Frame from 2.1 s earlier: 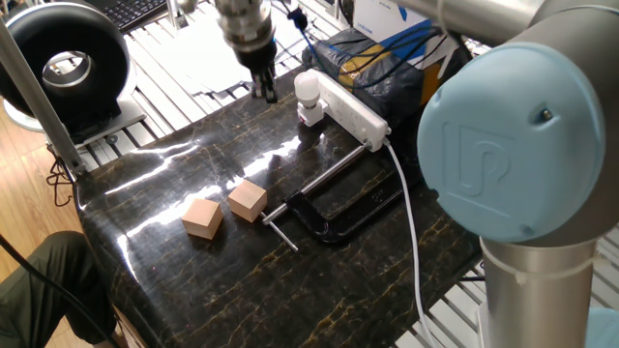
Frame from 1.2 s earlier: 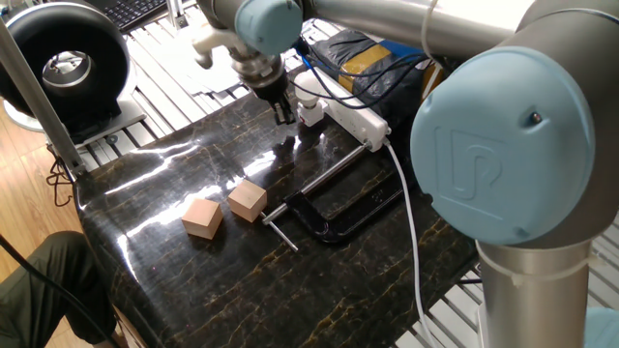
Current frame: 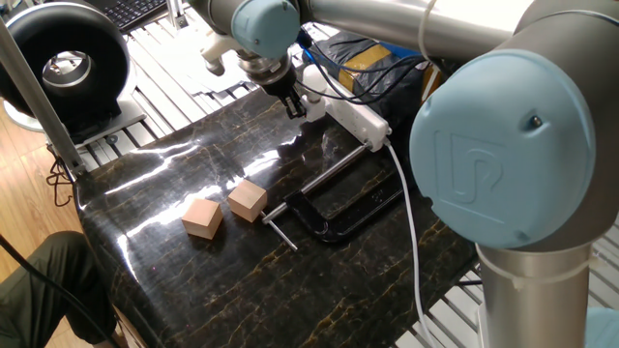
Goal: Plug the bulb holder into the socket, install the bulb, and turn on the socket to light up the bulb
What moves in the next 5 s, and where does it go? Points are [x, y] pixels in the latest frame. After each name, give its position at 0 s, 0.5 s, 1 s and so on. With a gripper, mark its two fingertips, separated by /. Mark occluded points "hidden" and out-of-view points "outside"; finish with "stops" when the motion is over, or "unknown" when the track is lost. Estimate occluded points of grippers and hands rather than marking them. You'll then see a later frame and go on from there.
gripper: [311, 109]/[311, 109] [314, 110]/[314, 110] [308, 109]/[308, 109] [297, 111]/[297, 111] [289, 102]/[289, 102] [291, 82]/[289, 75] [305, 69]/[294, 55] [320, 67]/[299, 53] [325, 77]/[300, 62] [325, 83]/[300, 68] [320, 86]/[300, 72]

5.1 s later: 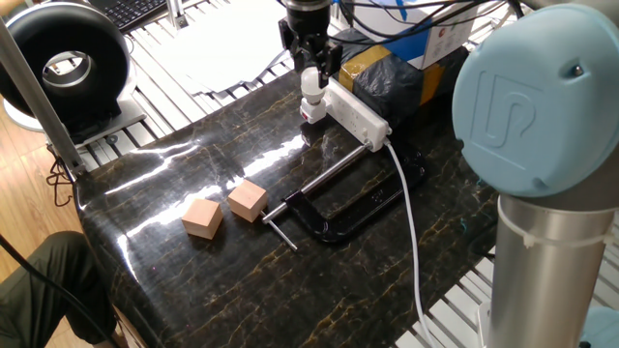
gripper: [320, 86]/[300, 73] [316, 85]/[304, 77] [313, 79]/[313, 79] [311, 79]/[311, 78] [310, 80]/[310, 80] [316, 78]/[315, 78] [313, 79]/[312, 79] [309, 83]/[309, 82] stops

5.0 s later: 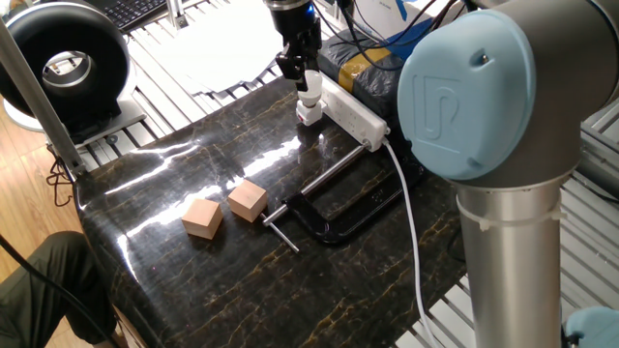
gripper: [307, 83]/[307, 82] [304, 84]/[308, 79] [299, 88]/[309, 73] [298, 88]/[310, 68] [297, 85]/[307, 64] [298, 81]/[300, 60] [306, 83]/[298, 60] [313, 84]/[300, 62] [314, 90]/[300, 70] [311, 93]/[300, 77] [306, 91]/[300, 81]

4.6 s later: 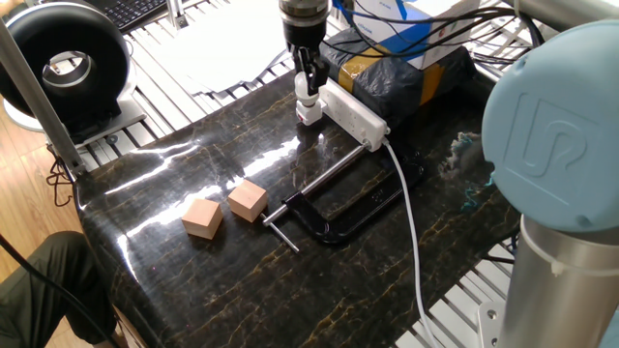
gripper: [311, 93]/[300, 77] [306, 91]/[300, 81] [306, 85]/[306, 85] [307, 88]/[306, 88] [305, 88]/[305, 88] [307, 87]/[307, 86] [307, 86]/[307, 86] [306, 87]/[306, 87] [307, 86]/[307, 86] [305, 86]/[307, 84] [301, 92]/[310, 79]

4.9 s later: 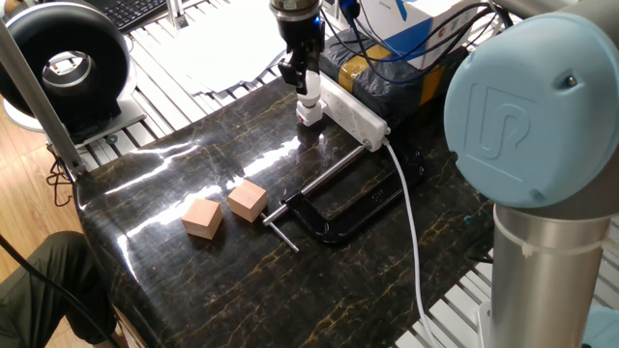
gripper: [302, 91]/[310, 80] [300, 93]/[311, 72] [300, 92]/[310, 70] [302, 89]/[301, 66] [306, 87]/[296, 65] [312, 87]/[299, 68] [311, 90]/[296, 74] [310, 88]/[297, 76] [308, 84]/[305, 80] stops

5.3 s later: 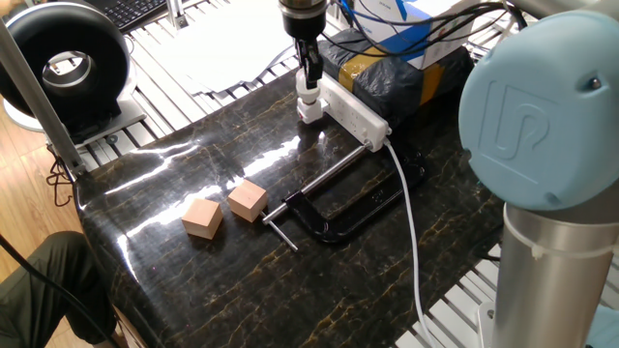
gripper: [309, 85]/[309, 84] [309, 88]/[309, 88] [309, 91]/[309, 91] [307, 89]/[307, 89] [305, 89]/[305, 89] [303, 91]/[307, 87] [300, 94]/[309, 79] [301, 90]/[309, 75] [308, 83]/[308, 83] stops

